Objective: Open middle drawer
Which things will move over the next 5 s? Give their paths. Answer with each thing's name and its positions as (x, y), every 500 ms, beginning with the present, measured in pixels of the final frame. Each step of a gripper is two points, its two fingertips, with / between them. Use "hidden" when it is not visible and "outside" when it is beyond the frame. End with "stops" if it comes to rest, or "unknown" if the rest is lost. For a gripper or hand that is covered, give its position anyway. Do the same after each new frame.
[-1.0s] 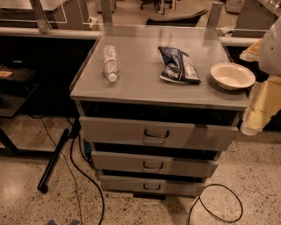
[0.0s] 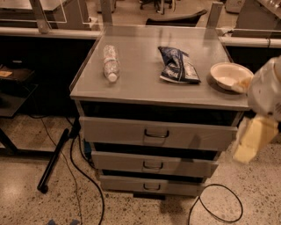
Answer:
robot gripper: (232, 87)/(237, 163) (224, 107)/(227, 178) (215, 126)/(216, 194) (206, 139)/(206, 202) (202, 143)/(201, 203) (189, 154)/(188, 210) (180, 161)/(178, 214) (173, 166)/(170, 215) (166, 171)/(162, 217) (161, 170)/(155, 213) (156, 167)/(149, 208)

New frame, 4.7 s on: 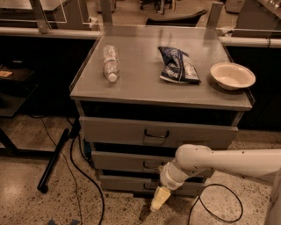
gray drawer with black handle: (154, 163) (154, 163) (154, 163) (154, 164) (154, 166) (154, 169) (154, 171) (153, 173) (153, 181) (153, 188) (153, 189)
robot gripper: (159, 168)/(153, 210) (154, 166)/(147, 207) (150, 165)/(142, 205) (148, 165)/(139, 204) (148, 167)/(139, 208) (148, 173)/(140, 214) (149, 177)/(142, 221) (149, 182)/(142, 223) (152, 197)/(146, 223) (155, 211)/(151, 223) (156, 213)/(152, 223)

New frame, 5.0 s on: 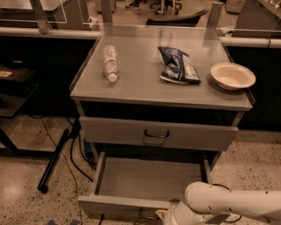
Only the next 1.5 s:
robot gripper: (156, 213)/(152, 223) (158, 217)/(154, 223) (159, 222)/(157, 223) (161, 223)/(158, 223)

